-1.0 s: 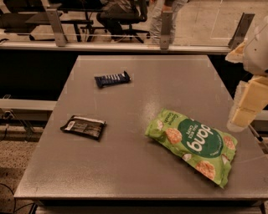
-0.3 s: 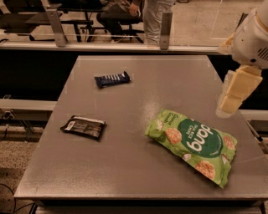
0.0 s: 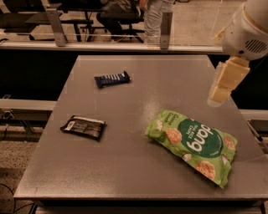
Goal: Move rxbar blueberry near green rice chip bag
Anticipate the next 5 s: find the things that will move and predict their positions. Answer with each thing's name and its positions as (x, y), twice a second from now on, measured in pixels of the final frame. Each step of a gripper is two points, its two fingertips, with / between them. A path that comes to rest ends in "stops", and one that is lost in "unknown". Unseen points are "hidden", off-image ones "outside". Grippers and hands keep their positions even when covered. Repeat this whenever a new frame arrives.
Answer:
robot gripper: (214, 103)/(214, 39) (196, 89)/(199, 33) (179, 84)/(184, 34) (162, 84)/(168, 40) (148, 87)/(156, 50) (138, 86)/(146, 53) (128, 85)/(135, 56) (119, 87)/(126, 59) (114, 90)/(120, 64) (113, 87)/(117, 69) (113, 85)/(116, 72)

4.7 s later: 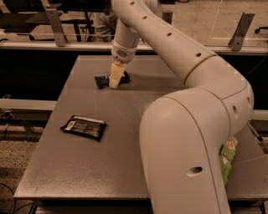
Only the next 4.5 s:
blue rxbar blueberry bar: (113, 80) (113, 79) (113, 78) (121, 74) (129, 73) (137, 75) (144, 80) (148, 85) (150, 90) (154, 98)
robot gripper: (113, 87)/(116, 71) (113, 85)/(116, 73) (113, 83)/(115, 75) (122, 78)/(123, 70) (130, 77)/(132, 69) (138, 80)/(140, 71) (145, 85)/(147, 76) (148, 90)/(150, 81) (150, 93)/(152, 83) (148, 97)/(154, 76)

